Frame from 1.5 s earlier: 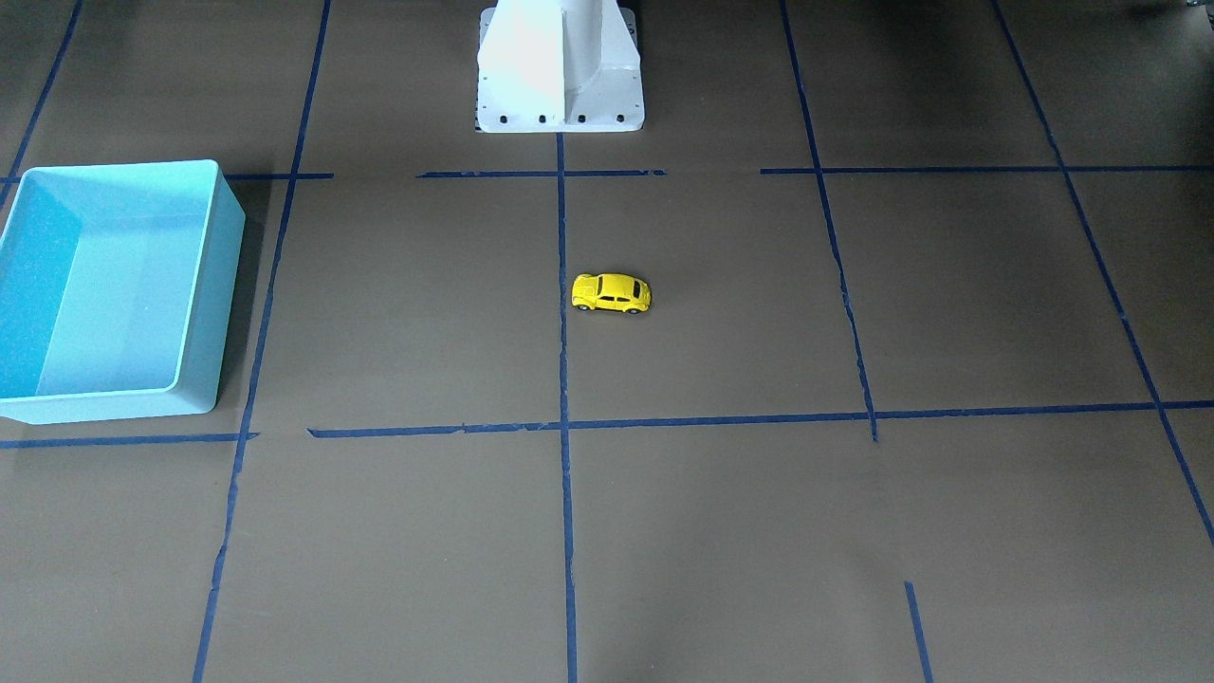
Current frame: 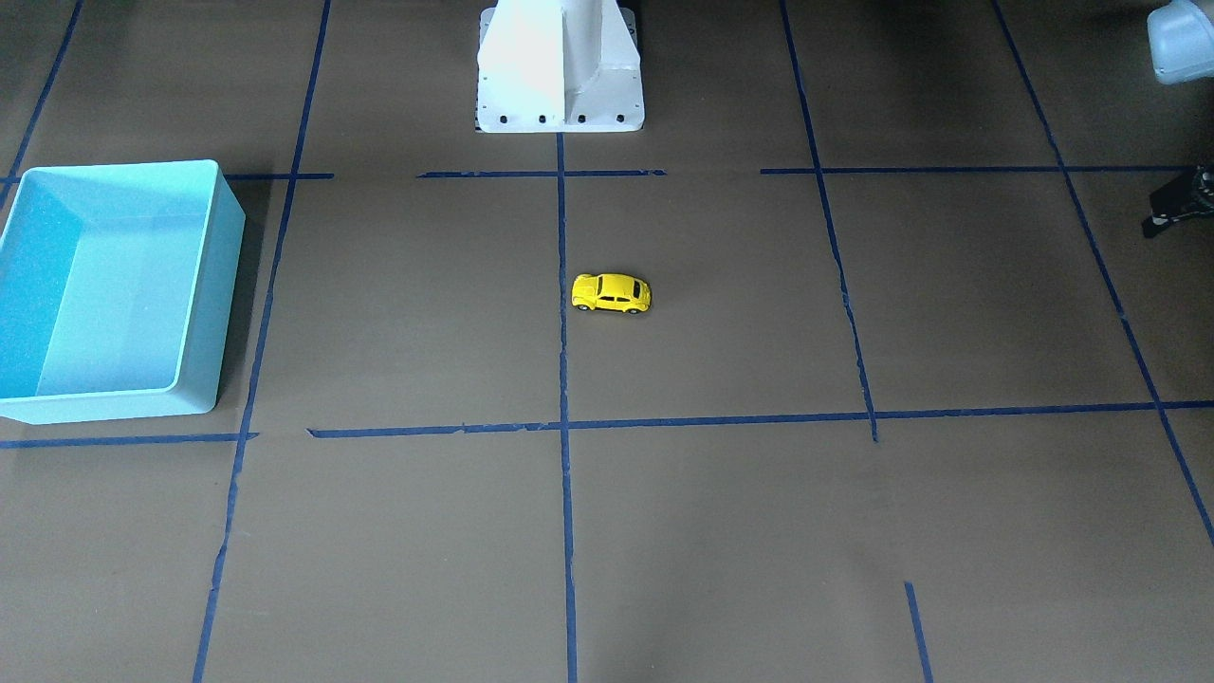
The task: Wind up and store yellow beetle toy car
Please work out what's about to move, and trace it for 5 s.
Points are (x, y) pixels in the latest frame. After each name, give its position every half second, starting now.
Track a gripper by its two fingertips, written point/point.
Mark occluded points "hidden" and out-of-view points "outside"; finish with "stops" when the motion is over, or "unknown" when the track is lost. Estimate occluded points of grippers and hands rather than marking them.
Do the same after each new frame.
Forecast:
robot's left gripper: outside/(1150, 230) (1179, 249)/(1100, 218) (1109, 248)/(1031, 204) (983, 257)/(924, 201) (878, 256)/(856, 194) (783, 271)/(775, 209) (715, 283)/(711, 222) (666, 294)/(663, 235) (638, 300)/(638, 244) (630, 314)/(630, 258) (626, 318)/(626, 263)

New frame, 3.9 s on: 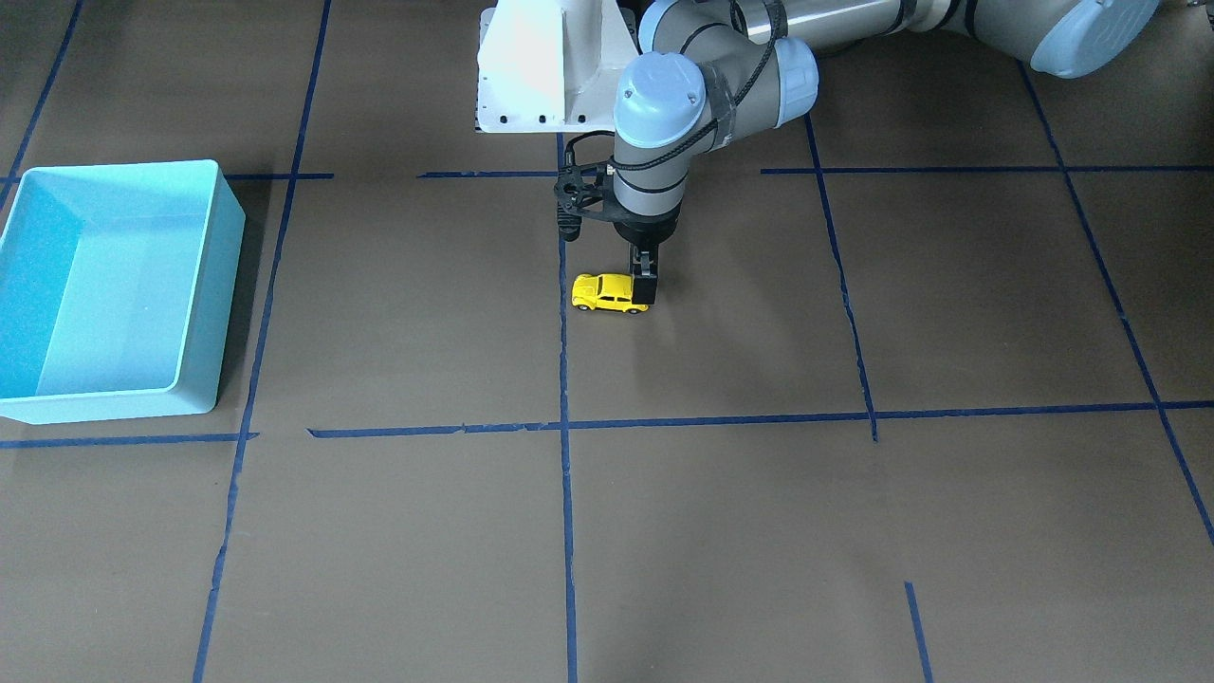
robot's left gripper: (640, 299)/(639, 243) (632, 311)/(632, 255) (627, 318)/(627, 262) (620, 319)/(620, 264) (611, 318)/(612, 263) (609, 316)/(610, 263) (610, 310)/(611, 269) (614, 306)/(614, 280) (611, 313)/(611, 286) (604, 320)/(605, 294) (595, 319)/(596, 293)

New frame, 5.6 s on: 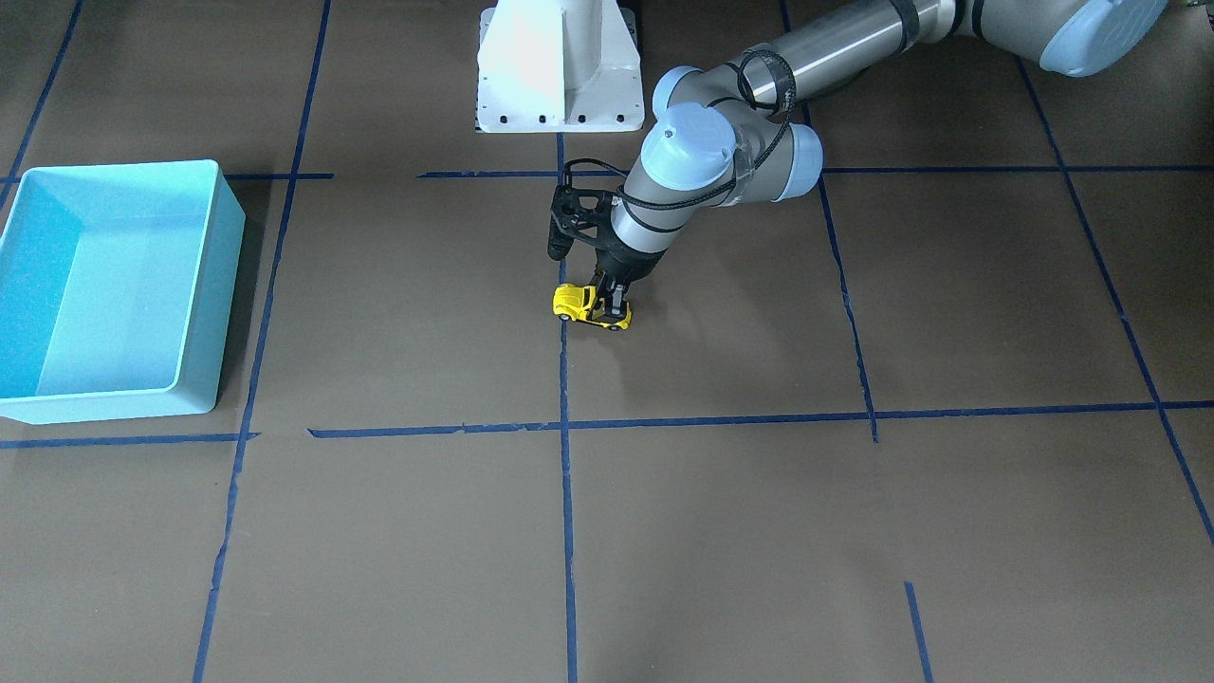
yellow beetle toy car: (592, 307) (614, 312) (656, 316) (680, 318) (598, 311) (425, 296) (293, 284) (286, 283) stops
robot's left gripper: (594, 318)/(596, 292) (612, 322)/(614, 296) (654, 328)/(654, 301) (704, 333)/(704, 296) (719, 336)/(717, 280) (733, 338)/(729, 279) (793, 326)/(777, 263) (927, 300)/(886, 238) (1134, 295)/(1055, 252) outside/(1212, 244) outside

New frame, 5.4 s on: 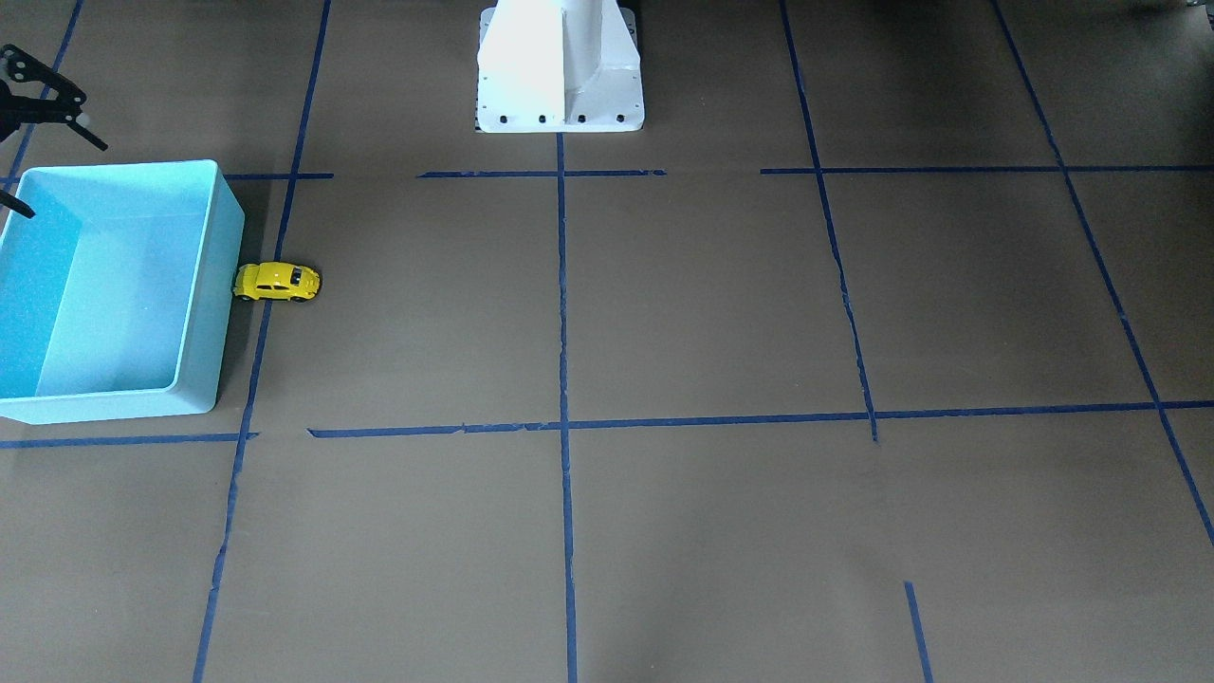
yellow beetle toy car: (277, 281) (277, 281) (277, 281) (277, 281) (277, 281) (277, 281) (277, 281) (278, 278) (279, 275) (281, 272) (261, 244)
robot's right gripper: (97, 146)/(30, 207) (140, 153)/(103, 219) (212, 175)/(198, 239) (261, 213)/(254, 273) (257, 235)/(250, 292) (264, 250)/(260, 305) (277, 238)/(274, 295) (272, 243)/(269, 299) (275, 249)/(272, 300) (281, 259)/(280, 288) (285, 226)/(283, 255)

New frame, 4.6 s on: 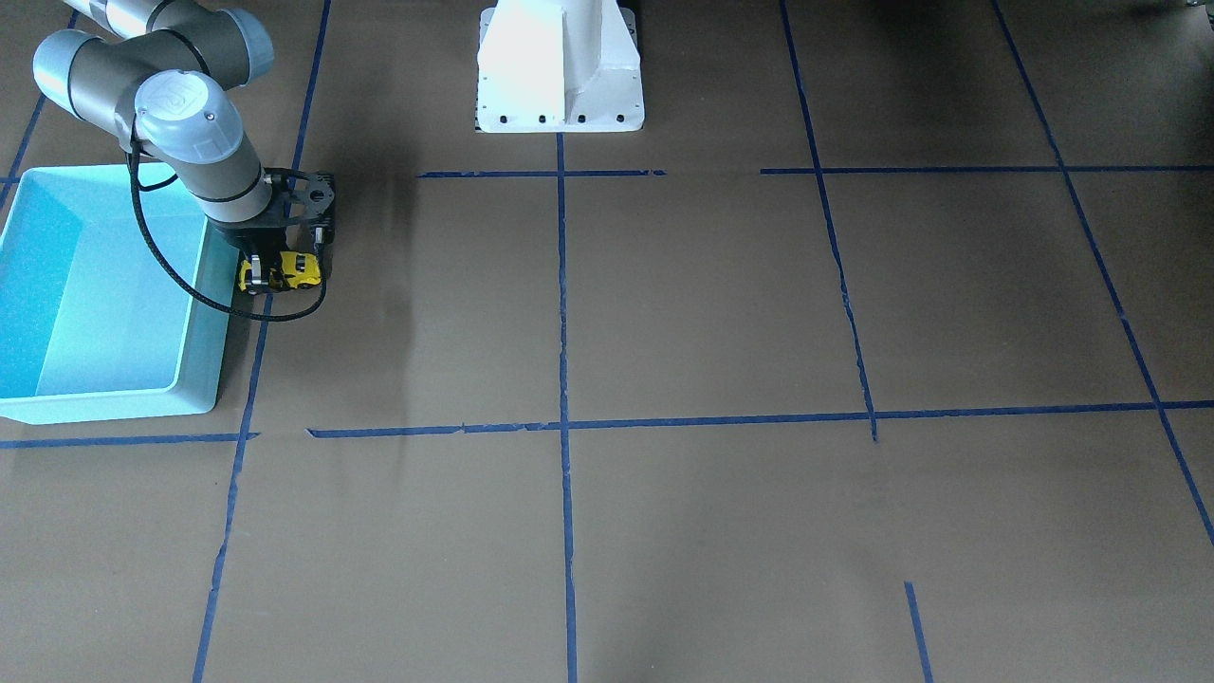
yellow beetle toy car: (281, 271) (257, 239) (213, 217) (136, 224) (108, 243) (113, 259) (119, 275) (132, 277) (146, 277) stops
robot's right gripper: (283, 257)/(282, 285) (283, 220)/(281, 249) (220, 202)/(219, 233) (130, 206)/(127, 237) (108, 233)/(105, 263) (107, 257)/(104, 286) (119, 263)/(116, 292) (127, 263)/(124, 293) (130, 253)/(127, 295) (113, 240)/(101, 302) (29, 240)/outside

